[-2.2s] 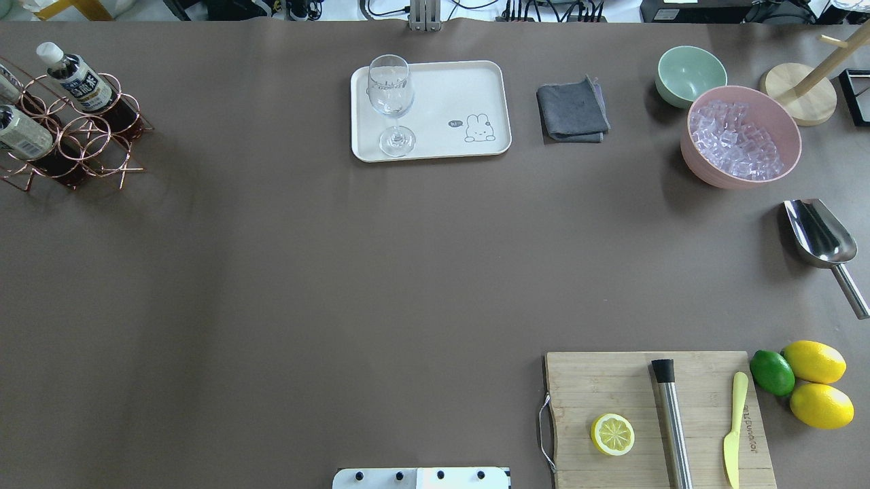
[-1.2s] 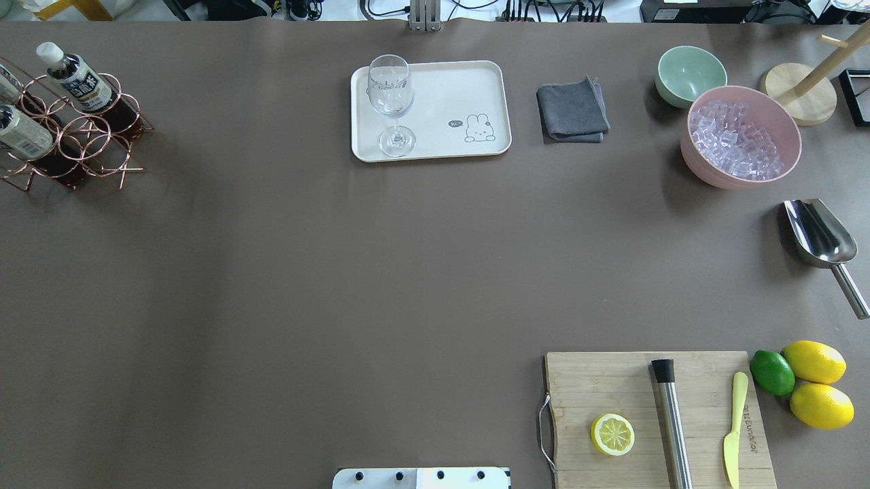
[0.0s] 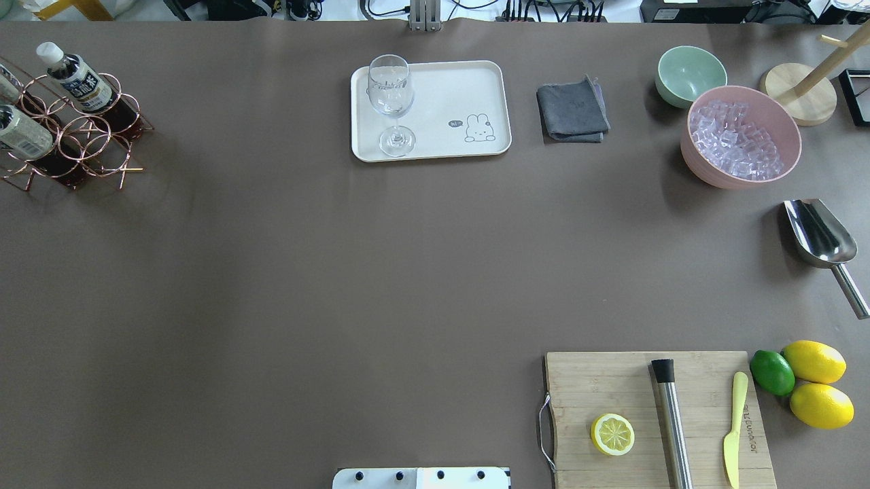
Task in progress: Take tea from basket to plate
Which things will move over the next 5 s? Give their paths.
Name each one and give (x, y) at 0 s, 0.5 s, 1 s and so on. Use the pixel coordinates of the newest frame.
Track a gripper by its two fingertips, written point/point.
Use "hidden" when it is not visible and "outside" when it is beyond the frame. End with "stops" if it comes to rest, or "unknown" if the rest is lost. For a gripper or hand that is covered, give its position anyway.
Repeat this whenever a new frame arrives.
copper wire basket: (68, 126) (68, 126) (68, 126) (68, 126) (68, 126) (68, 126) (68, 126) (66, 127) (63, 128) (61, 129) (88, 123)
reddish tea bottle with white cap: (92, 91) (92, 91) (92, 91) (92, 91) (92, 91) (92, 91) (92, 91) (90, 92) (88, 93) (86, 94) (125, 80)
dark tea bottle with white cap: (33, 141) (33, 141) (33, 141) (33, 141) (33, 141) (33, 141) (33, 141) (30, 143) (26, 145) (23, 147) (64, 140)

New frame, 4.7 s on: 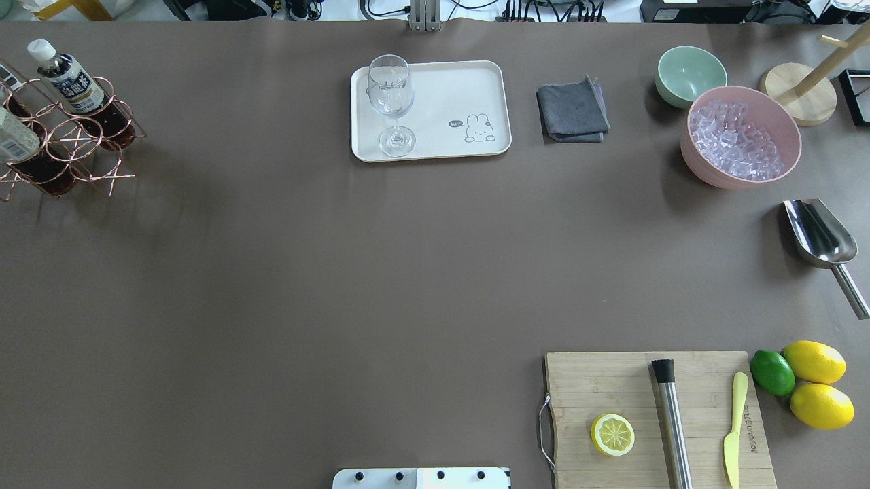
copper wire basket: (61, 129) (106, 124) (148, 140) (229, 175) (287, 195) (328, 207) (410, 225) (432, 239) (438, 243) (421, 244) (425, 252)
reddish tea bottle with white cap: (86, 94) (151, 78) (206, 96) (285, 132) (341, 151) (379, 166) (457, 184) (476, 199) (481, 202) (466, 206) (473, 217)
dark tea bottle with white cap: (23, 147) (89, 139) (141, 152) (226, 183) (285, 202) (325, 218) (406, 240) (428, 254) (434, 258) (421, 258) (423, 269)
dark tea bottle with white cap: (9, 94) (42, 83) (83, 94) (166, 134) (225, 157) (267, 170) (347, 194) (367, 210) (372, 215) (362, 209) (365, 219)
robot's left gripper: outside (6, 25)/(6, 11) (114, 21)/(114, 7) (206, 74)/(206, 60) (293, 126)/(292, 112) (351, 152)/(350, 139) (386, 164)/(385, 150) (415, 185)/(413, 172) (422, 192)/(421, 179) (434, 200)/(432, 187) (425, 210)/(424, 196)

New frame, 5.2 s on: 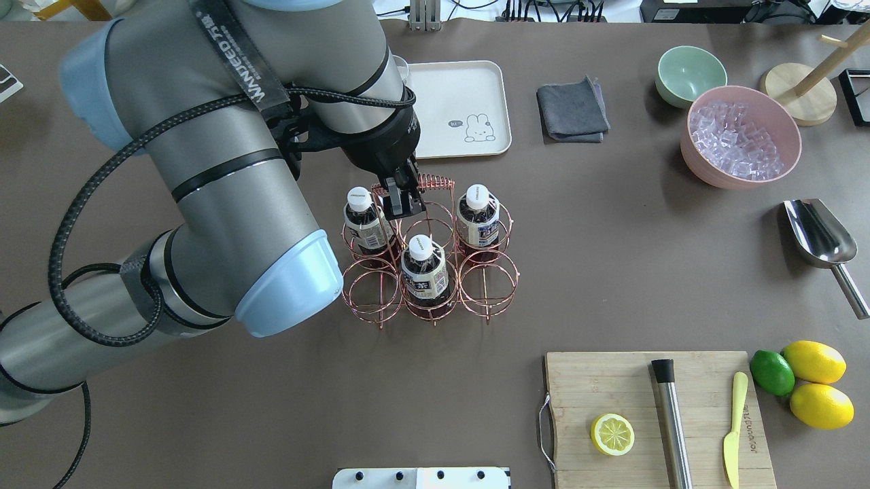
copper wire basket: (428, 257) (428, 259) (427, 261) (427, 267) (428, 276) (428, 281) (428, 282) (428, 283) (427, 284) stops
reddish tea bottle with white cap: (478, 223) (479, 226) (480, 228) (479, 232) (478, 235) (477, 240) (477, 242) (475, 242) stops
dark tea bottle with white cap: (426, 276) (425, 278) (424, 280) (425, 286) (428, 294) (428, 298) (427, 300) (426, 300) (424, 300) (421, 299) (416, 300)
dark tea bottle with white cap: (368, 225) (369, 225) (370, 225) (368, 233) (366, 245) (366, 249) (365, 249) (363, 250) (362, 251) (359, 248) (359, 245)
robot's left gripper: (416, 215)/(415, 201) (413, 217)/(412, 203) (422, 228)/(421, 214) (427, 236)/(425, 222) (426, 237)/(425, 223) (427, 245)/(426, 231) (425, 247)/(424, 233) (415, 250)/(415, 236) (411, 253)/(411, 239) (408, 245)/(407, 231) (407, 235)/(407, 221)
robot's right gripper: outside outside outside outside outside outside outside outside outside (867, 125)/outside (815, 113)/(863, 88)

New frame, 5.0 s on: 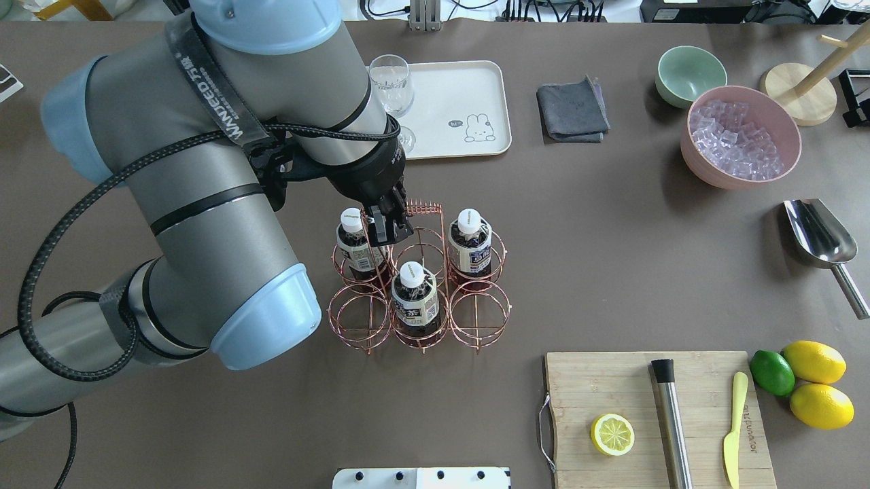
robot's right gripper: (819, 113)/(868, 89) (714, 109)/(755, 77) (606, 143)/(642, 105) (513, 182)/(547, 141) (476, 226)/(508, 182) (460, 230)/(491, 186) (459, 231)/(488, 191) (460, 233)/(486, 197) (460, 233)/(480, 205) (462, 230)/(473, 213) (469, 236)/(480, 219)

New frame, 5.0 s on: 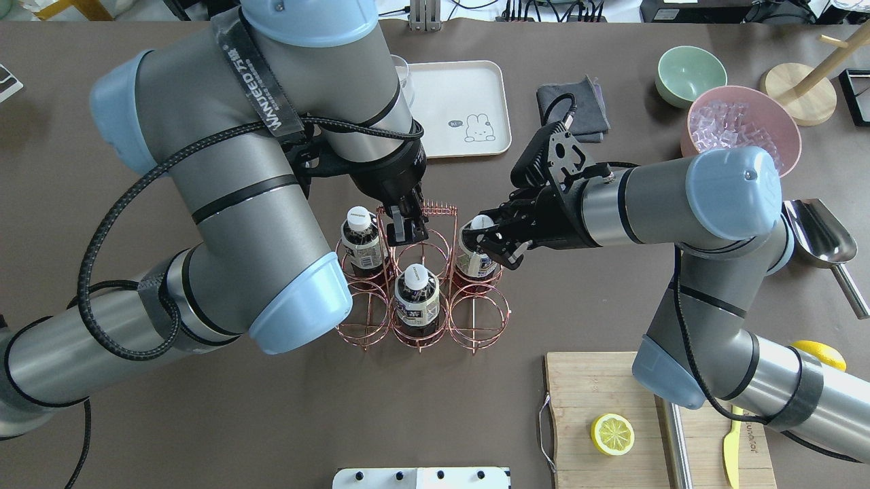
reddish tea bottle with white cap: (477, 251) (478, 255) (481, 251) (494, 221) (512, 180) (529, 138) (532, 85) (527, 48) (503, 58) (480, 69) (463, 77)
robot's right gripper: (469, 236)/(480, 219) (473, 241)/(484, 223) (490, 219)/(500, 200) (503, 180)/(514, 161) (523, 112)/(535, 95) (542, 35)/(555, 18) outside outside (469, 27)/(483, 15) (460, 41)/(473, 29) (453, 41)/(466, 29)

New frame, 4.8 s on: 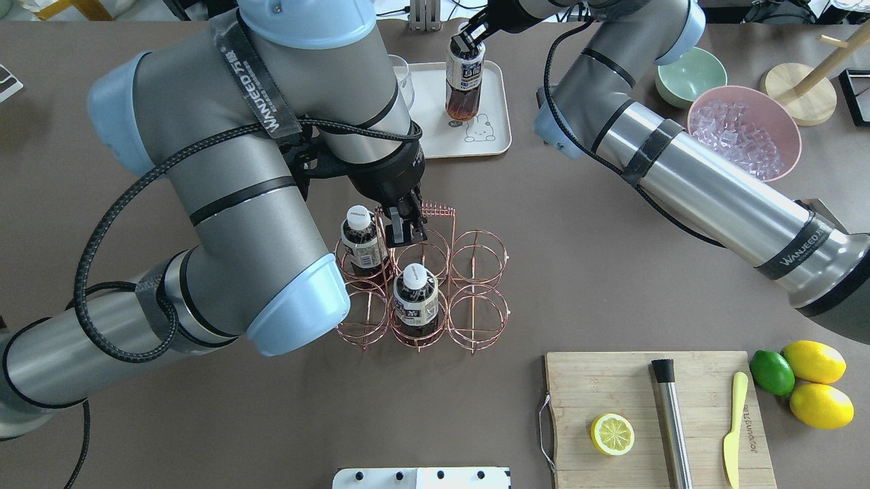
copper wire basket: (421, 280) (421, 280) (421, 280) (421, 280) (419, 278) (410, 269) (348, 239) (264, 214) (184, 200) (85, 185) (66, 168)
dark tea bottle with white cap: (417, 302) (417, 302) (417, 302) (417, 302) (415, 299) (405, 290) (343, 257) (254, 228) (162, 209) (48, 191) (27, 176)
dark tea bottle with white cap: (363, 240) (363, 240) (363, 240) (363, 240) (360, 240) (349, 237) (287, 209) (207, 175) (131, 151) (38, 135) (20, 125)
robot's left gripper: (419, 244)/(419, 230) (419, 244)/(419, 231) (419, 245)/(419, 231) (419, 245)/(419, 231) (419, 245)/(418, 231) (392, 243)/(392, 229) (300, 196)/(300, 182) (189, 146)/(191, 132) (30, 123)/(37, 109) outside outside
robot's right gripper: (455, 41)/(468, 29) (453, 44)/(466, 32) (452, 47)/(465, 35) (451, 50)/(465, 38) (446, 55)/(473, 32) (458, 37)/(495, 6) (546, 19)/outside (728, 10)/outside outside outside outside

